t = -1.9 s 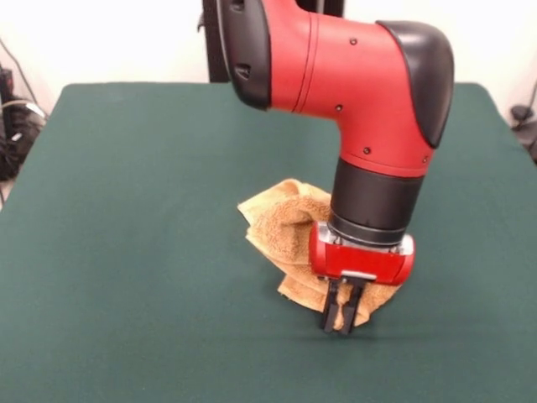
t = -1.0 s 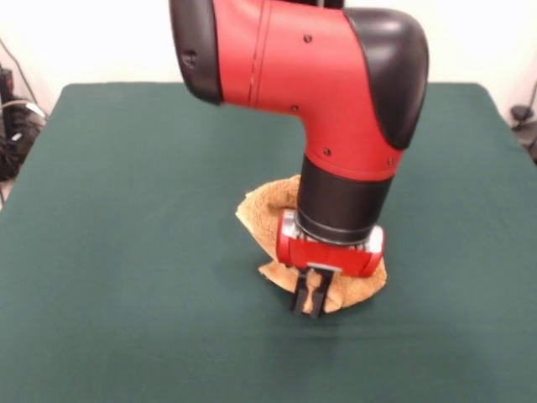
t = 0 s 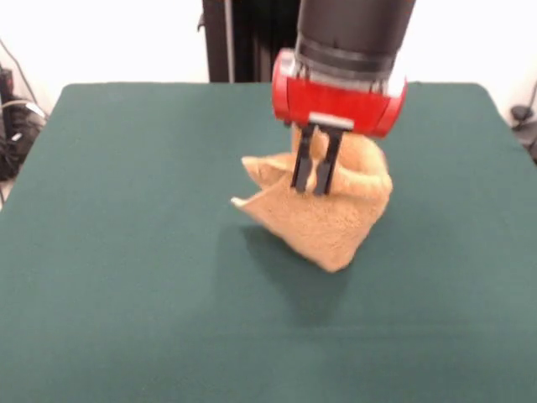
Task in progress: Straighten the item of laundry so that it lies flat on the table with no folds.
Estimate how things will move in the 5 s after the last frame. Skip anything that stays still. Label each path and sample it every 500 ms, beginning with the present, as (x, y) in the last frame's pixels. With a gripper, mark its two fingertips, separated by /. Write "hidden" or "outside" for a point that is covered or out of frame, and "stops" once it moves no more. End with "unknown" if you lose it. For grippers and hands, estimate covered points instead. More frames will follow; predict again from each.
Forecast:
orange towel: (321, 195) (317, 198) (315, 198) (313, 210) (312, 212) (309, 212) (302, 217) (301, 270) (300, 280) stops
gripper: (311, 190)/(311, 190) (315, 139)/(315, 139) (317, 130)/(316, 130) (319, 141)/(318, 141) (318, 143)/(317, 143) (308, 142)/(308, 141) (294, 145)/(290, 144) (314, 159)/(267, 147) (309, 186)/(262, 175) (302, 276)/(259, 266) (305, 331)/(268, 323)

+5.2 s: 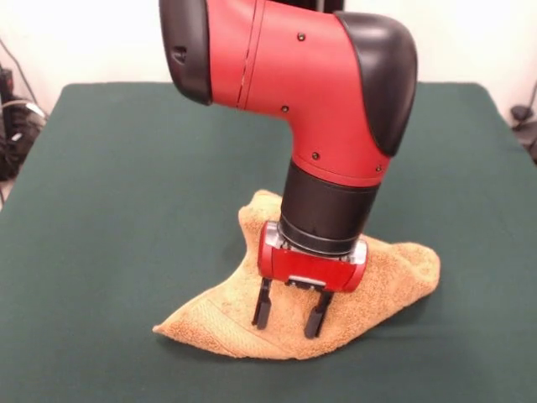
gripper: (305, 336)/(267, 328) (306, 337)/(267, 328) (303, 297)/(261, 287) (292, 217)/(245, 206) (264, 170)/(223, 160) (299, 167)/(263, 161) (333, 189)/(300, 186) (314, 211)/(283, 209) (306, 215)/(275, 214) (311, 213)/(290, 212) (301, 209)/(301, 209)

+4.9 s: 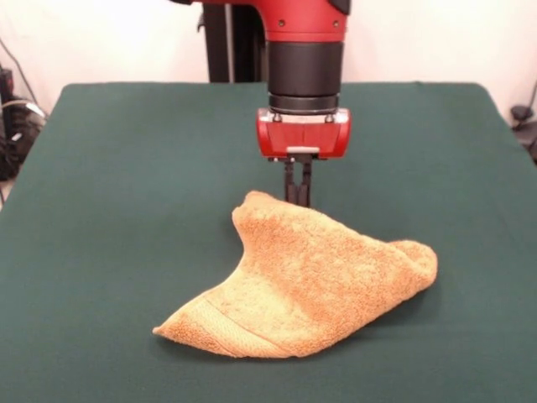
orange towel: (298, 282) (299, 283) (299, 283) (299, 283) (299, 283) (299, 283) (299, 283) (299, 283) (299, 283) (301, 287) (306, 295)
gripper: (301, 210)/(301, 210) (310, 206)/(310, 206) (310, 178)/(310, 178) (301, 162)/(290, 161) (312, 164)/(276, 163) (303, 197)/(266, 195) (275, 226)/(237, 223) (243, 243)/(207, 239) (243, 247)/(208, 243) (273, 275)/(239, 273) (277, 294)/(242, 291)

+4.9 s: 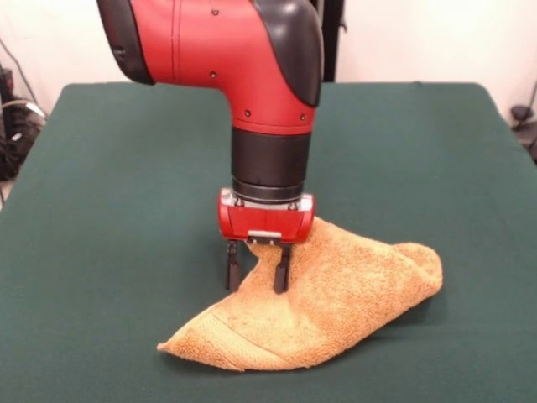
orange towel: (305, 294) (307, 297) (309, 299) (307, 296) (281, 261) (237, 221) (213, 202) (204, 180) (199, 187) (199, 207) (222, 216)
gripper: (277, 293)/(242, 290) (271, 297)/(264, 296) (268, 298)/(268, 298) (268, 281)/(268, 281) (226, 205)/(226, 205) (158, 143)/(158, 143) (134, 123)/(134, 123) (151, 83)/(151, 83) (147, 110)/(147, 110) (146, 166)/(146, 166) (230, 189)/(230, 189)

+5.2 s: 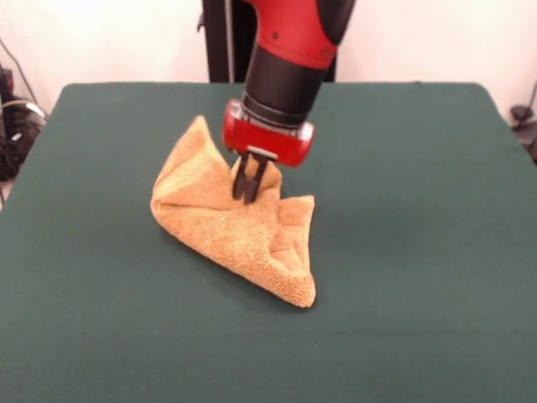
gripper: (244, 200)/(244, 200) (241, 215)/(241, 215) (240, 213)/(240, 213) (251, 161)/(251, 161) (278, 10)/(278, 10) (272, 37)/(251, 30) (279, 99)/(240, 84) (277, 130)/(240, 116) (262, 154)/(227, 140) (239, 180)/(205, 166) (242, 189)/(208, 177)

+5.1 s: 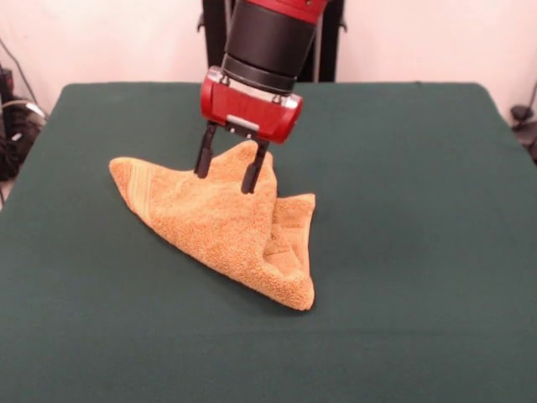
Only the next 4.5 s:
gripper: (243, 190)/(210, 177) (252, 192)/(220, 181) (266, 215)/(235, 205) (269, 228)/(238, 219) (275, 225)/(244, 216) (308, 206)/(275, 198) (293, 212)/(260, 203) (275, 225)/(245, 216) (275, 227)/(246, 219) (260, 226)/(260, 226)

